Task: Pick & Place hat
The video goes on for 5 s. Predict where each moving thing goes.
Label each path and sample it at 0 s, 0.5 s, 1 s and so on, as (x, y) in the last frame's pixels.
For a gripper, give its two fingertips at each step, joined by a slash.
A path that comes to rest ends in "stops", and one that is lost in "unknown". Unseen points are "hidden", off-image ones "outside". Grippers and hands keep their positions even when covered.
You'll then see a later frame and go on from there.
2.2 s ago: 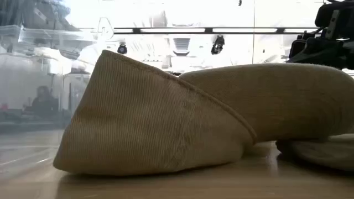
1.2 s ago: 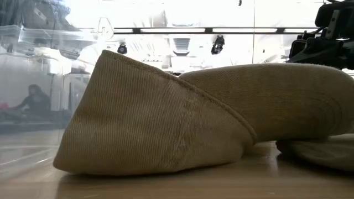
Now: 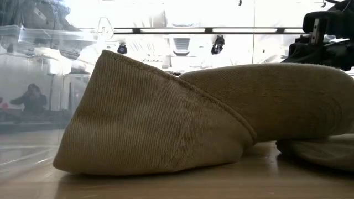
robot's right gripper: (272, 69)/(272, 71) (270, 70)/(270, 71) (264, 56)/(264, 64) (269, 79)/(277, 81) (291, 102)/(302, 99) (296, 111)/(305, 107) (291, 116)/(300, 114) (293, 122)/(297, 122) (297, 107)/(297, 107) (290, 82)/(290, 82) (292, 58)/(292, 58)

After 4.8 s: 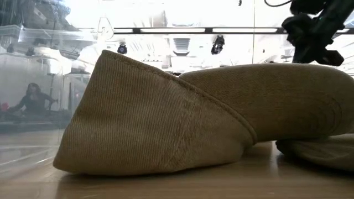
dark green baseball cap: hidden hidden (249, 10) (232, 8) (211, 13) (185, 16) (174, 14) (161, 12) (151, 12) (144, 13) (136, 13)
robot's left gripper: (97, 41)/(97, 41) (97, 41)/(97, 41) (98, 39)/(98, 39) (103, 15)/(103, 15) outside (110, 7)/(110, 6) (124, 14)/(127, 7) (131, 10)/(134, 5) (128, 13)/(132, 9) (128, 10)/(128, 9) (116, 9)/(116, 9)
robot's right gripper: (290, 69)/(290, 69) (291, 40)/(291, 40) (278, 14)/(278, 14) (253, 19)/(253, 20) (228, 18)/(228, 19) (204, 19)/(204, 20) (194, 22)/(194, 22) (183, 16)/(183, 16) (174, 21)/(174, 21) (174, 20)/(174, 20) (176, 31)/(180, 36)

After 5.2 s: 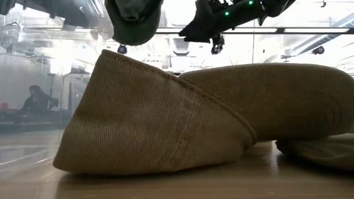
dark green baseball cap: (133, 14) (120, 32) hidden hidden hidden hidden hidden hidden hidden hidden hidden
robot's left gripper: (110, 15)/(110, 14) (101, 26)/(101, 25) (90, 30)/(90, 30) (97, 52)/(97, 52) (94, 60)/(95, 60) (89, 70)/(97, 69) (98, 56)/(108, 53) (116, 44)/(125, 40) (131, 27)/(138, 21) (133, 24)/(140, 18) (133, 24)/(140, 18)
robot's right gripper: (181, 35)/(185, 39) (187, 41)/(190, 45) (191, 50)/(195, 54) (190, 48)/(193, 52) (190, 48)/(193, 52) (191, 49)/(193, 53) (198, 59)/(200, 62) (206, 72)/(211, 77) (201, 81)/(208, 87) (192, 110)/(201, 113) (190, 112)/(199, 116)

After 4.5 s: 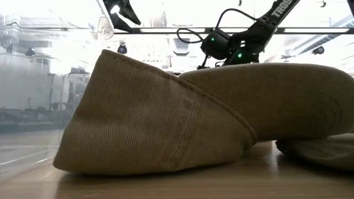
dark green baseball cap: hidden hidden hidden hidden hidden hidden (181, 76) (185, 45) (178, 22) (177, 14) (175, 14)
robot's left gripper: (133, 24)/(140, 18) (133, 24)/(140, 18) (133, 24)/(140, 18) (132, 24)/(140, 18) (132, 25)/(139, 19) (132, 26)/(139, 20) (132, 26)/(139, 20) (132, 27)/(140, 21) (137, 26)/(144, 19) (146, 13)/(152, 3) (148, 8)/outside
robot's right gripper: (192, 110)/(201, 113) (190, 112)/(199, 116) (188, 110)/(197, 114) (186, 118)/(195, 121) (187, 116)/(188, 116) (190, 96)/(191, 97) (201, 65)/(201, 66) (205, 35)/(205, 36) (200, 20)/(200, 20) (202, 11)/(202, 11) (197, 11)/(197, 11)

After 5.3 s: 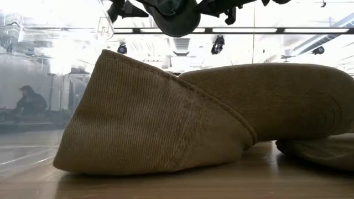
dark green baseball cap: (173, 12) (171, 10) (153, 20) (132, 36) (120, 62) hidden hidden hidden hidden hidden hidden
robot's left gripper: (148, 8)/outside (152, 9)/(154, 7) (142, 12)/(142, 11) (111, 31)/(112, 31) (99, 51)/(99, 51) (97, 64)/(97, 63) (94, 65)/(97, 64) (104, 47)/(110, 44) (106, 40)/(112, 36) (123, 31)/(128, 27) (134, 22)/(138, 18)
robot's right gripper: (195, 9)/(195, 9) (194, 7)/(194, 7) (191, 10)/(194, 13) (192, 26)/(199, 30) (194, 35)/(200, 38) (195, 40)/(201, 44) (195, 40)/(201, 44) (195, 42)/(202, 45) (198, 46)/(204, 49) (206, 57)/(208, 62) (231, 82)/(233, 86)

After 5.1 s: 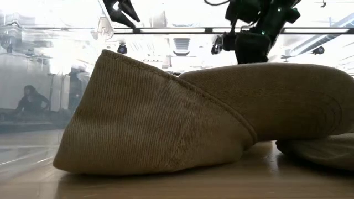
tan baseball cap: hidden hidden hidden hidden hidden hidden hidden hidden hidden (180, 63) (188, 49)
robot's left gripper: (135, 20)/(139, 15) (137, 17)/(142, 12) (137, 17)/(142, 12) (137, 19)/(141, 14) (137, 23)/(141, 18) (137, 23)/(141, 18) (137, 23)/(141, 18) (137, 23)/(141, 18) (137, 24)/(142, 19) outside outside
robot's right gripper: (233, 87)/(235, 91) (240, 120)/(241, 121) (237, 108)/(237, 111) (236, 108)/(237, 112) (236, 105)/(236, 112) (233, 106)/(233, 111) (240, 115)/(240, 120) (238, 116)/(238, 116) (222, 95)/(222, 95) (214, 60)/(214, 60) (220, 44)/(220, 44)

